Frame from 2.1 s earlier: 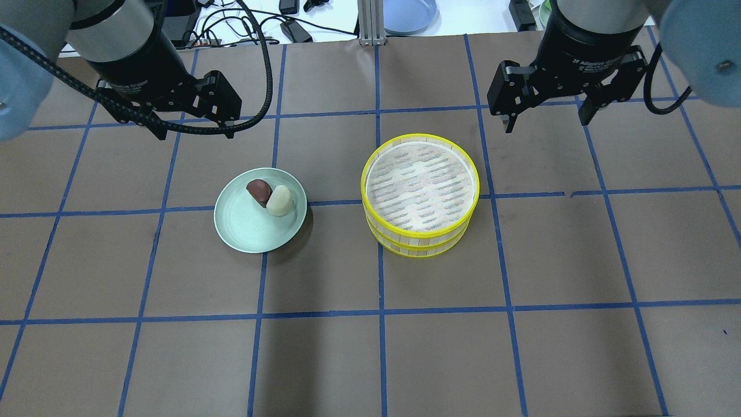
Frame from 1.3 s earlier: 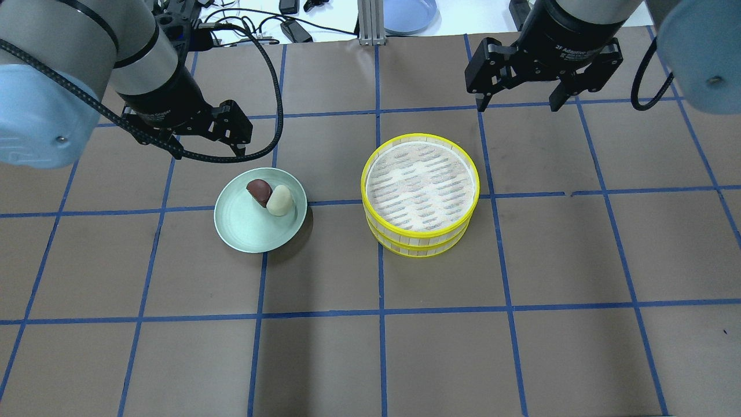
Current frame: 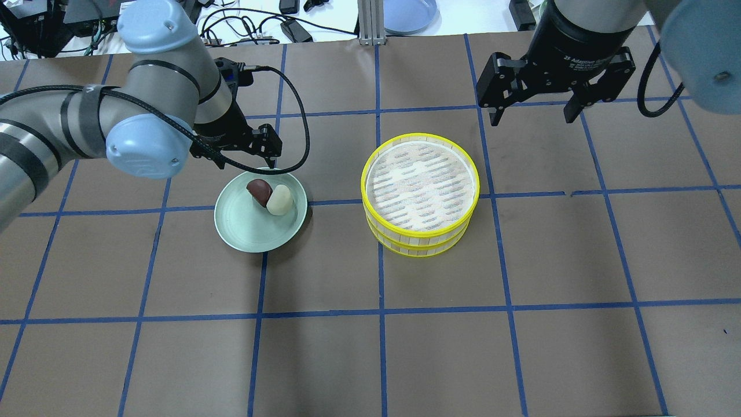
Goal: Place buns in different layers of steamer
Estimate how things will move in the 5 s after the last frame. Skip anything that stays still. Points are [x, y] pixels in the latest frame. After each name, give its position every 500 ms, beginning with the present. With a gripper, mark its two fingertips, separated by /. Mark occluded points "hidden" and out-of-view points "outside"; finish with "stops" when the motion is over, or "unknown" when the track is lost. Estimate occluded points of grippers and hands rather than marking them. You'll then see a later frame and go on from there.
yellow-rimmed steamer tray: [419, 189] [419, 189] [419, 189] [419, 189] [419, 189] [419, 189] [419, 189] [419, 189] [419, 186] [418, 178] [434, 171]
robot's left gripper: [226, 167]/[272, 166] [242, 187]/[283, 186] [253, 205]/[291, 202] [256, 206]/[290, 202] [267, 205]/[280, 203] [270, 198]/[275, 198] [267, 200]/[277, 200] [254, 202]/[288, 199] [261, 202]/[283, 200] [273, 203]/[273, 203] [273, 201]/[273, 201]
robot's right gripper: [495, 120]/[562, 118] [495, 120]/[562, 118] [495, 120]/[562, 118] [494, 120]/[562, 118] [494, 121]/[562, 119] [494, 123]/[561, 121] [473, 144]/[529, 142] [454, 159]/[499, 158] [462, 173]/[486, 172] [472, 173]/[477, 173] [488, 168]/[494, 168]

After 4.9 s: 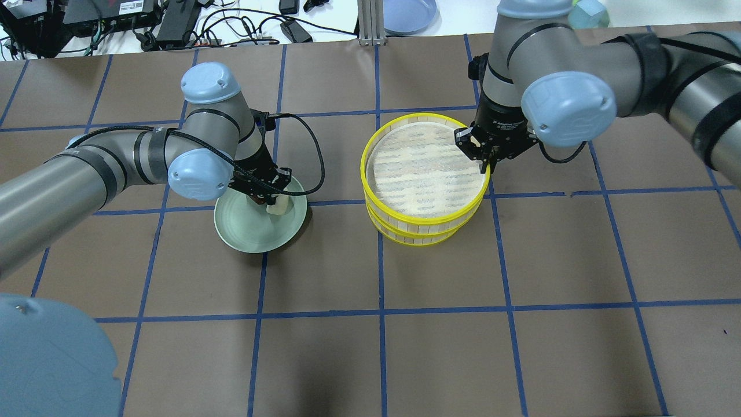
white bun: [279, 203] [281, 203] [285, 203] [287, 203] [287, 203] [285, 198] [280, 178] [307, 156] [351, 148] [385, 164] [413, 201]
yellow-rimmed steamer tray: [425, 174] [474, 157] [545, 152] [574, 156] [578, 158] stops
robot's left gripper: [273, 202]/[273, 202] [272, 202]/[273, 202] [260, 204]/[286, 201] [267, 206]/[293, 201] [270, 207]/[294, 202] [281, 206]/[284, 205] [279, 190]/[282, 189] [296, 144]/[298, 143] [364, 143]/[366, 142] [394, 162]/[398, 160] [387, 182]/[416, 169]
robot's right gripper: [483, 169]/[488, 169] [537, 156]/[543, 156] [621, 143]/[627, 143] [645, 148]/[651, 148] [649, 150]/[655, 150] stops

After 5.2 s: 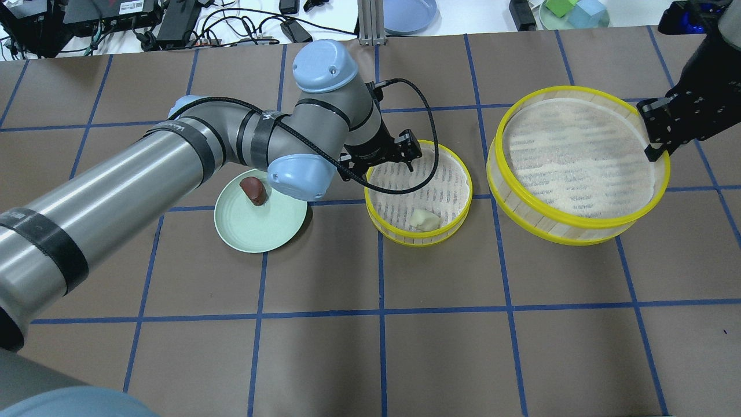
brown bun: [255, 191] [255, 191] [255, 191] [255, 191] [255, 191] [259, 192] [267, 189] [285, 158] [323, 147] [366, 159] [379, 171]
yellow-rimmed steamer tray: [578, 164] [525, 162] [471, 159] [427, 159] [420, 170] [418, 177] stops
robot's left gripper: [369, 181]/[410, 168] [290, 163]/[332, 162] [209, 177]/[250, 178] [218, 183]/[257, 179] [228, 190]/[264, 185] [239, 194]/[265, 189] [264, 189]/[270, 188] [281, 155]/[287, 154] [318, 141]/[323, 140] [365, 157]/[369, 155] [386, 168]/[391, 166]
robot's right gripper: [649, 156]/[655, 156] [630, 154]/[636, 154] [519, 149]/[524, 149] [483, 158]/[487, 158] [472, 169]/[477, 170] [474, 175]/[479, 175] [475, 180]/[480, 180] [471, 165]/[495, 165] [490, 127]/[553, 124] [512, 123]/[585, 119] [513, 129]/[586, 124]

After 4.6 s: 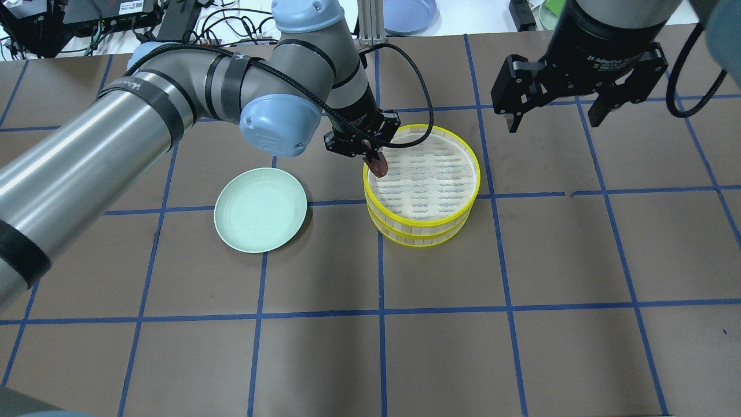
brown bun: [377, 163] [380, 174] [381, 182] stops
robot's left gripper: [373, 160]/[377, 159] [387, 170]/[393, 168] [372, 180]/[411, 164] [356, 169]/[400, 154] [249, 138]/[296, 137] [177, 131]/[228, 132] [159, 129]/[215, 127] [161, 134]/[220, 126] [160, 141]/[219, 134] [162, 149]/[221, 144] [163, 151]/[222, 146]

